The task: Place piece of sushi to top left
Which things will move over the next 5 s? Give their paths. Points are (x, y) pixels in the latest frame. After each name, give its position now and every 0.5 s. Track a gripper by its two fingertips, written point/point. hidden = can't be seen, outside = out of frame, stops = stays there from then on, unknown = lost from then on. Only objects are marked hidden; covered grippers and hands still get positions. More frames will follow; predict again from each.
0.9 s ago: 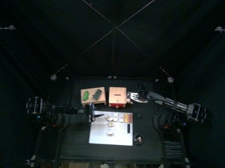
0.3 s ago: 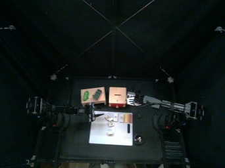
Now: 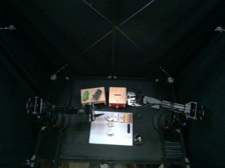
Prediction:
robot's left gripper: (104, 108)/(104, 115) (104, 108)/(104, 115) (104, 108)/(104, 115) (103, 109)/(103, 116) (105, 112)/(104, 119) (107, 112)/(106, 119) (109, 111)/(108, 118) (106, 109)/(105, 117) (106, 111)/(104, 118) (108, 112)/(105, 119) (110, 113)/(106, 120)
robot's right gripper: (127, 103)/(132, 103) (129, 102)/(134, 102) (131, 103)/(136, 102) (127, 112)/(132, 109) (125, 116)/(129, 112) (125, 118)/(129, 114) (126, 119)/(129, 115) stops

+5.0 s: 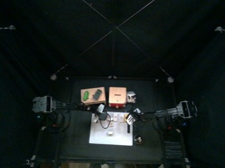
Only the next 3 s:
white sushi roll piece: (107, 117) hidden hidden hidden (106, 117) (102, 117) (96, 116)
robot's left gripper: (110, 114)/(106, 120) (111, 115)/(107, 122) (112, 114)/(108, 120) (112, 115)/(108, 121) (111, 114)/(107, 120) (105, 113)/(103, 119) (99, 113)/(98, 120)

